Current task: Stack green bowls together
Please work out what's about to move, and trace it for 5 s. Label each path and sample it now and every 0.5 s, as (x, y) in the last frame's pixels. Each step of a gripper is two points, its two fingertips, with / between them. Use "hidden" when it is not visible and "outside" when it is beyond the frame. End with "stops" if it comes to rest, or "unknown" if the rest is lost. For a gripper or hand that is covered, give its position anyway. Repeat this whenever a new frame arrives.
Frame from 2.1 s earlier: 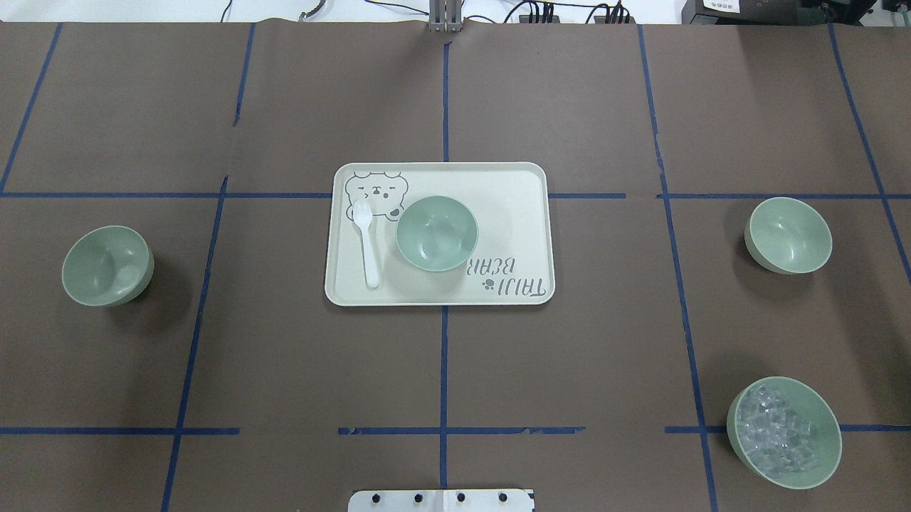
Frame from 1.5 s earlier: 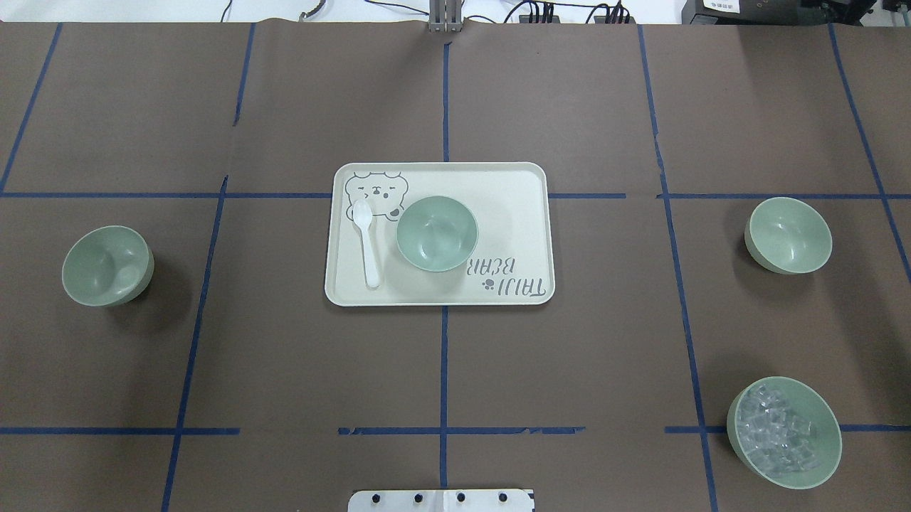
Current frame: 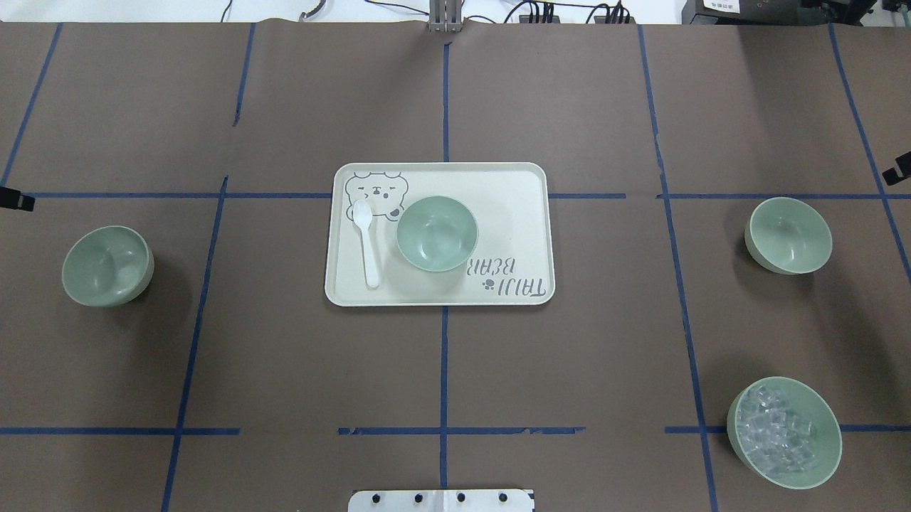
pale green bowl: (108, 266) (108, 266) (123, 251) (194, 224) (315, 195) (409, 178) (422, 204) (434, 229) stops
robot's left gripper: outside/(12, 197) (46, 238)/(79, 240) (75, 242)/(78, 242) (119, 199)/(121, 199) (246, 135)/(249, 134) (376, 195)/(378, 194) (391, 227)/(393, 227) (371, 227)/(394, 223) (223, 147)/(277, 154) outside outside
robot's right gripper: (880, 183)/outside (880, 185)/outside (880, 185)/outside (880, 185)/outside (879, 183)/outside (879, 183)/outside (879, 183)/outside (879, 183)/outside (873, 186)/outside (863, 186)/(910, 175) (839, 184)/(887, 176)

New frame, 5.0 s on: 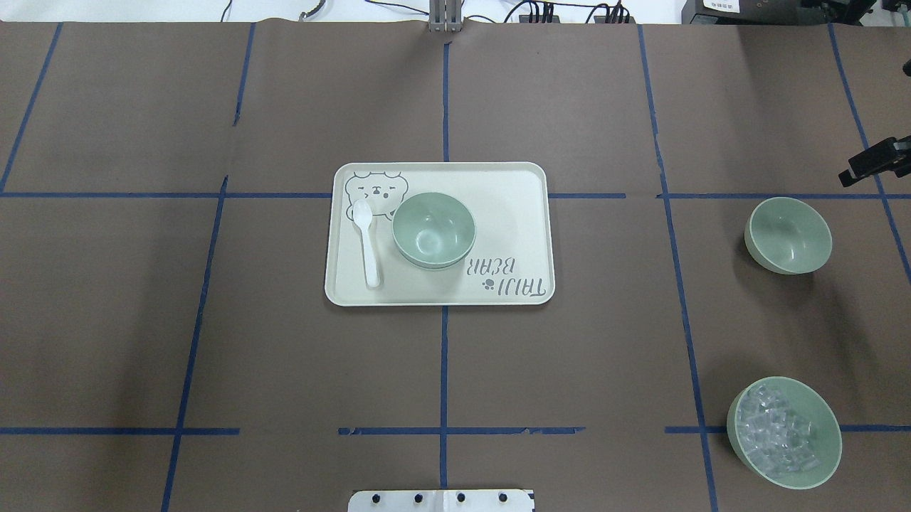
pale green bowl: (789, 236) (789, 236) (779, 231) (717, 202) (596, 159) (481, 177) (434, 216) (429, 230) (433, 223) stops
robot's right gripper: (836, 185)/(884, 177) (799, 211)/(842, 204) (805, 230)/(814, 228) (762, 203)/(764, 203) (624, 165)/(626, 166) (510, 172)/(513, 172) (462, 230)/(465, 231) (465, 237)/(467, 237) (467, 227)/(478, 227) (490, 178)/(541, 181) (662, 118)/(713, 109)

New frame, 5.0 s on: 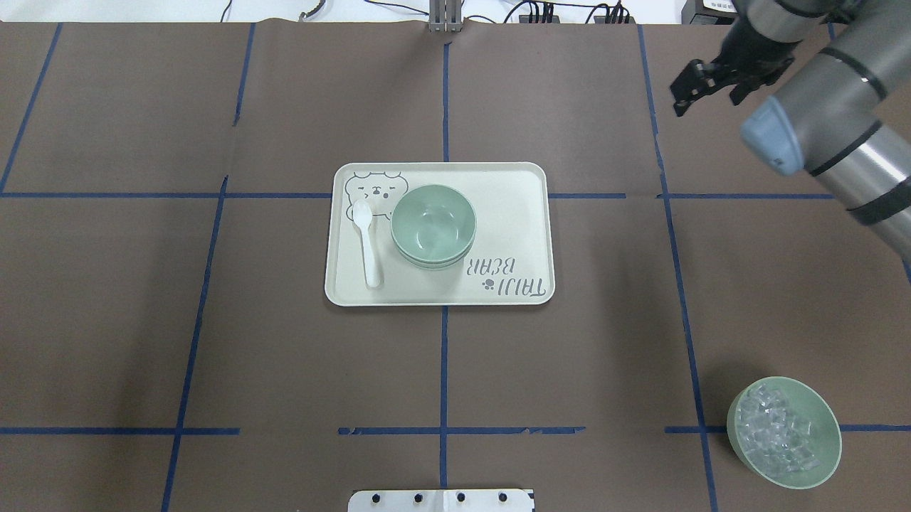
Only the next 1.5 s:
robot's right gripper: (676, 117)/(727, 107) (887, 157)/outside outside outside

